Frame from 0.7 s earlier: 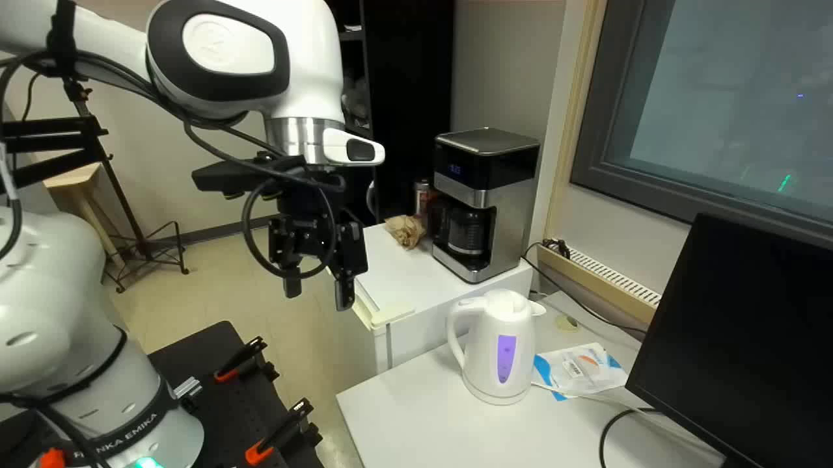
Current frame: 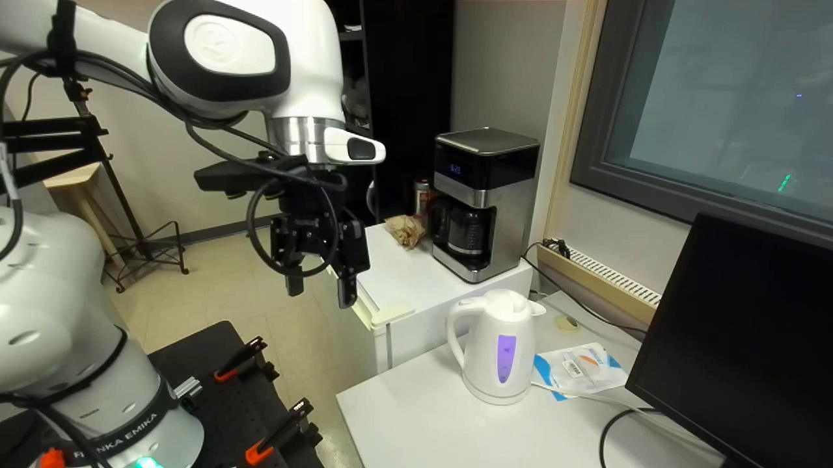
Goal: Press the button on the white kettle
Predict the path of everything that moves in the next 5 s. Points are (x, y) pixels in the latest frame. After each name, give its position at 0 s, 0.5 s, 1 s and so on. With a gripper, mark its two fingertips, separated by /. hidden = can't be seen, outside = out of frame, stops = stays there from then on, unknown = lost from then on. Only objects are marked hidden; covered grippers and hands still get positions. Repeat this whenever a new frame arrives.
gripper: (350, 305)/(303, 296) (389, 286)/(341, 283) (432, 277)/(392, 278) (444, 271)/(434, 271) (446, 273)/(445, 273) (458, 284)/(457, 284) (465, 288)/(464, 288) (465, 294)/(464, 294) stops

